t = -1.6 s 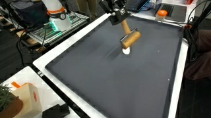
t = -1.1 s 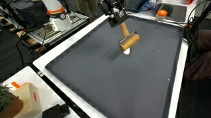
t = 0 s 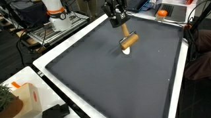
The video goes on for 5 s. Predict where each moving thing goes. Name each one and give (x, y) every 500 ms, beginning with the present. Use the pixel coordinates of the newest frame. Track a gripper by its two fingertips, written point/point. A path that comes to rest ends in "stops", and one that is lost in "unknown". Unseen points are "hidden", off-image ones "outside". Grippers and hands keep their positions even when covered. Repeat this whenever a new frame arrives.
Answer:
wooden roller with handle: (128, 38) (129, 37) (130, 36) (130, 34) (129, 36) (129, 35) (130, 21) (131, 10) (131, 17) (131, 25) (132, 29)
gripper: (119, 23)/(125, 19) (122, 19)/(128, 15) (120, 20)/(126, 16) (119, 20)/(125, 16) (117, 22)/(123, 18) (124, 18)/(129, 15) outside outside outside (128, 5)/(137, 4) (128, 12)/(137, 11)

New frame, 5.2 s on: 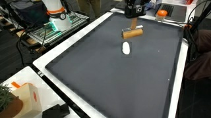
wooden roller with handle: (133, 30) (130, 30) (127, 30) (125, 31) (126, 40) (126, 43) (126, 44) (123, 45) (120, 46) (120, 45) (123, 43)
gripper: (131, 14)/(140, 12) (130, 13)/(137, 10) (126, 13)/(129, 9) (129, 13)/(131, 8) (131, 24)/(131, 20) (131, 28)/(130, 24) (132, 29)/(130, 25) (130, 29)/(128, 26) (124, 32)/(123, 28) (125, 30)/(124, 26) (128, 28)/(127, 24)

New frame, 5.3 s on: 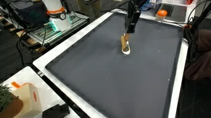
wooden roller with handle: (125, 42) (127, 42) (131, 42) (132, 35) (133, 32) (134, 29) (135, 28) (134, 33) (134, 38) (136, 43) (137, 46)
gripper: (130, 28)/(129, 24) (132, 28)/(130, 24) (136, 29)/(134, 24) (136, 14)/(135, 10) outside outside (141, 9)/(145, 6) (141, 16)/(145, 14) (143, 21)/(147, 18) (147, 28)/(150, 24) (147, 32)/(150, 27)

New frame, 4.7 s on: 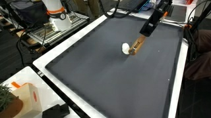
wooden roller with handle: (137, 46) (136, 46) (135, 46) (134, 46) (136, 45) (137, 45) (138, 44) (140, 45) (141, 45) (142, 44) (141, 43)
gripper: (147, 30)/(150, 26) (145, 31)/(148, 27) (146, 33)/(149, 28) (145, 33)/(148, 29) (146, 33)/(149, 29) (148, 32)/(150, 28) (148, 32)/(151, 28) (150, 32)/(153, 27) (152, 32)/(154, 28) stops

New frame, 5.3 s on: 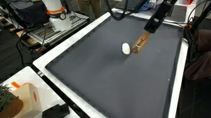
wooden roller with handle: (141, 42) (139, 25) (139, 24) (143, 30) (147, 37) (141, 36) (140, 35) (141, 33) (142, 30) (138, 31) (133, 32)
gripper: (152, 27)/(155, 22) (150, 4)/(155, 0) (150, 2)/outside (155, 11)/(162, 8) (157, 16)/(164, 12) (148, 15)/(156, 12) (148, 15)/(156, 11) (149, 12)/(158, 8) (151, 7)/(159, 3) (143, 12)/(151, 8) (137, 13)/(145, 9)

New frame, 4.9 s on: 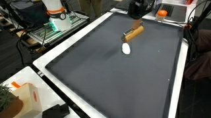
wooden roller with handle: (133, 31) (133, 33) (135, 36) (129, 30) (130, 33) (133, 35) (133, 36) (132, 36) (129, 34) (128, 34) (130, 36)
gripper: (137, 12)/(145, 8) (137, 14)/(145, 10) (137, 17)/(144, 13) (127, 10)/(134, 6) (128, 15)/(134, 11) (132, 17)/(137, 13) (131, 19)/(137, 14) (130, 20)/(136, 16) (124, 17)/(130, 13) (122, 18)/(127, 14) (123, 20)/(128, 16)

